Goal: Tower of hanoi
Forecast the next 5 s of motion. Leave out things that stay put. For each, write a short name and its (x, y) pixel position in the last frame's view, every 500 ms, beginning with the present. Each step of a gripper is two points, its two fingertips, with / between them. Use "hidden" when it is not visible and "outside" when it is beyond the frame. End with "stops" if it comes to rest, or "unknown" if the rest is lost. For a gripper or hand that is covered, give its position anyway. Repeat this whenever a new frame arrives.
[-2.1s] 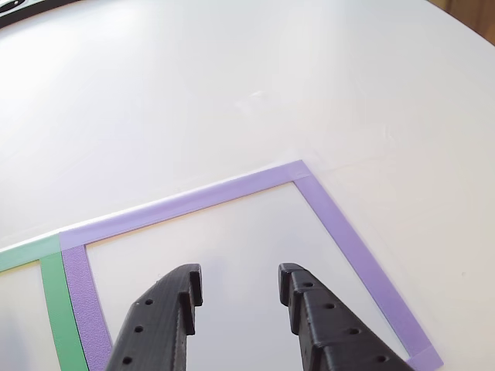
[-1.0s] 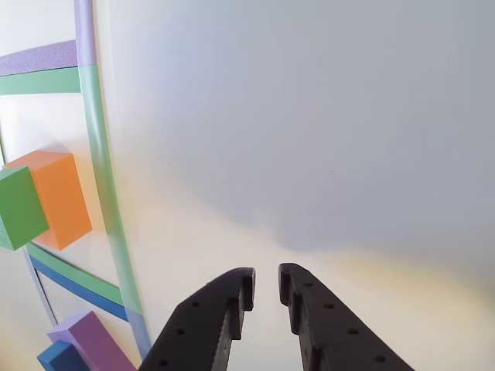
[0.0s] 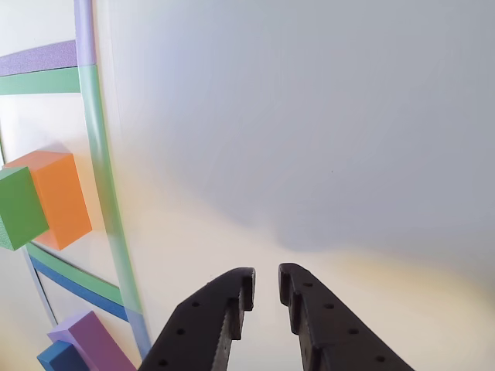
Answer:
green cube: (14, 208) (76, 134) (280, 134) (237, 218) (164, 209) (102, 237) (96, 340) (99, 342) (76, 292) (85, 257) (99, 284)
small blue cube: (64, 366) (100, 301) (224, 267) (84, 247) (20, 224) hidden hidden hidden hidden hidden hidden
black robot gripper: (251, 271)/(283, 268) (250, 271)/(283, 268) (250, 271)/(283, 268) (250, 271)/(283, 268) (250, 271)/(283, 268) (92, 275)/(283, 268) (36, 286)/(283, 268) (34, 286)/(283, 268) (34, 286)/(283, 268) (29, 288)/(283, 268) (28, 288)/(283, 268)

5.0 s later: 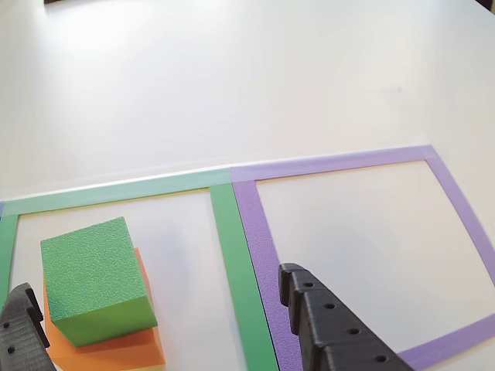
green cube: (99, 284) (121, 280) (135, 282) (166, 284) (204, 275) (226, 274) (226, 270) stops
black robot gripper: (28, 288)/(283, 268) (31, 287)/(283, 268) (68, 277)/(283, 268) (104, 272)/(283, 268) (141, 269)/(283, 268) (164, 268)/(287, 268) stops

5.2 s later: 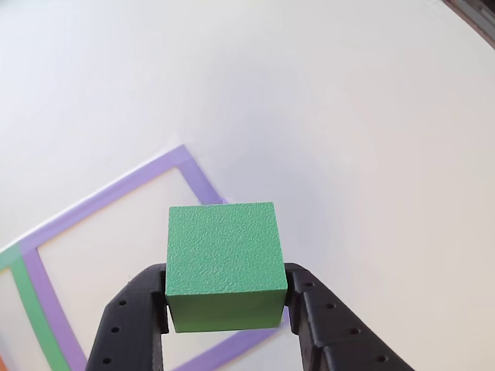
green cube: (226, 269) (226, 269) (226, 269) (226, 269) (226, 269) (220, 282) (241, 325) (269, 314) (303, 159) (374, 138) hidden
small blue cube: hidden hidden hidden hidden hidden hidden hidden hidden (9, 189) (77, 139) (100, 176)
black robot gripper: (164, 269)/(288, 268) (164, 269)/(288, 268) (164, 269)/(288, 268) (164, 269)/(288, 268) (164, 269)/(288, 268) (137, 270)/(285, 268) (113, 272)/(283, 268) (168, 270)/(283, 268) (228, 270)/(283, 268) (237, 271)/(283, 268) (164, 279)/(283, 268)

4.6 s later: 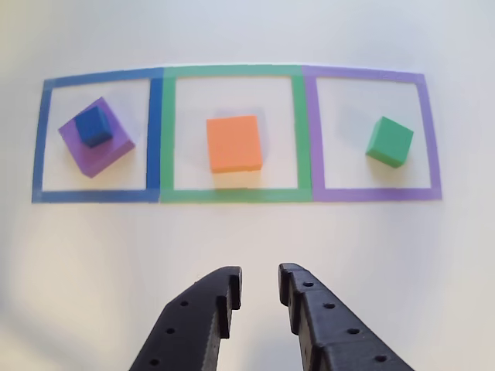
small blue cube: (94, 127) (101, 188) (108, 249) (113, 287) (113, 291) (113, 296) (137, 298) (169, 290) (207, 305) (209, 293) (224, 285)
black robot gripper: (237, 271)/(283, 268) (146, 281)/(283, 268) (55, 291)/(283, 268) (0, 298)/(283, 268) (1, 298)/(283, 268) (1, 298)/(283, 268) (1, 298)/(283, 268) (5, 294)/(283, 268) (38, 285)/(283, 268) (109, 275)/(283, 268) (170, 269)/(284, 268)

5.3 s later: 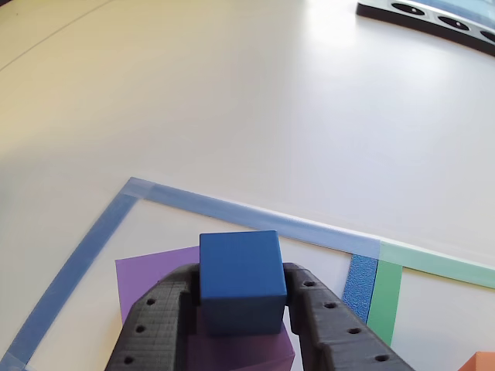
green cube: hidden hidden hidden (397, 289) (305, 256) (244, 273) (205, 296) (192, 314) (183, 332) (199, 340) (218, 334)

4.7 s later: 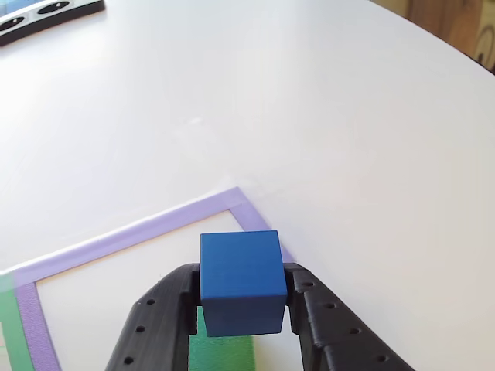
green cube: (210, 339) (224, 331) (231, 326) (242, 313) (256, 293) (271, 274) (295, 178) (320, 136) (340, 202) (372, 231) (406, 250)
small blue cube: (243, 284) (243, 284) (240, 286) (247, 282) (263, 274) (278, 266) (303, 170) (329, 124) (353, 185) (389, 208) (428, 221)
black robot gripper: (197, 268)/(286, 268) (197, 268)/(286, 268) (181, 268)/(284, 268) (183, 269)/(283, 268) (203, 270)/(283, 268) (223, 270)/(283, 268) (221, 270)/(283, 268) (162, 277)/(283, 268) (27, 293)/(283, 268) (0, 300)/(283, 268) (0, 305)/(283, 268)

